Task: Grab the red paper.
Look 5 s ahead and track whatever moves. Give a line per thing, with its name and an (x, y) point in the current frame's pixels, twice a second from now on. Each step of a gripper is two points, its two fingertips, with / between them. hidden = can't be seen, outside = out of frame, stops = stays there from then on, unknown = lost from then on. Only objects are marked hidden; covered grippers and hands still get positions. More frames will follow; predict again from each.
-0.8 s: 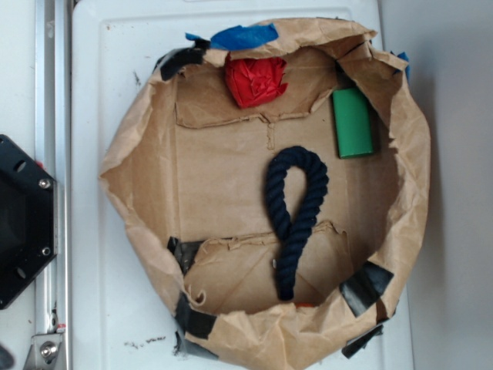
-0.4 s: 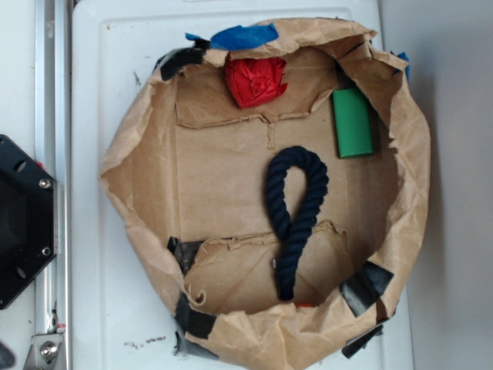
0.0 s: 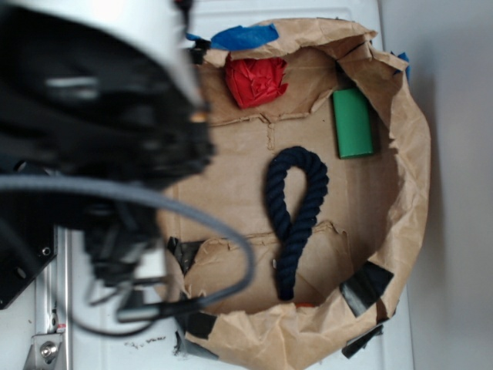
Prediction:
black robot gripper: (150, 212)/(158, 131) (201, 222)/(204, 133) (249, 226)/(235, 140) (292, 225)/(250, 152) (313, 227)/(276, 159) (311, 228)/(274, 164) (290, 230)/(241, 176) (281, 210)/(225, 164) (281, 183)/(223, 143) (285, 154)/(225, 121) (291, 121)/(227, 98)

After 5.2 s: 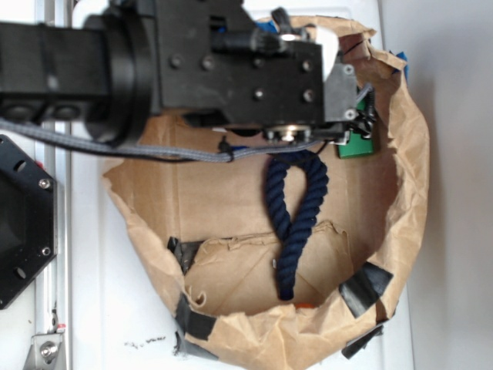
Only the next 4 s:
crumpled red paper: hidden hidden hidden (255, 79) (255, 79) (257, 80) (268, 83) hidden (270, 217)
black robot gripper: (293, 112)/(227, 92) (293, 100)/(223, 86) (291, 92)/(220, 84) (291, 85)/(220, 78) (291, 83)/(222, 76) (288, 84)/(233, 74) (289, 85)/(248, 74) (302, 160)/(267, 143) (288, 224)/(254, 207)

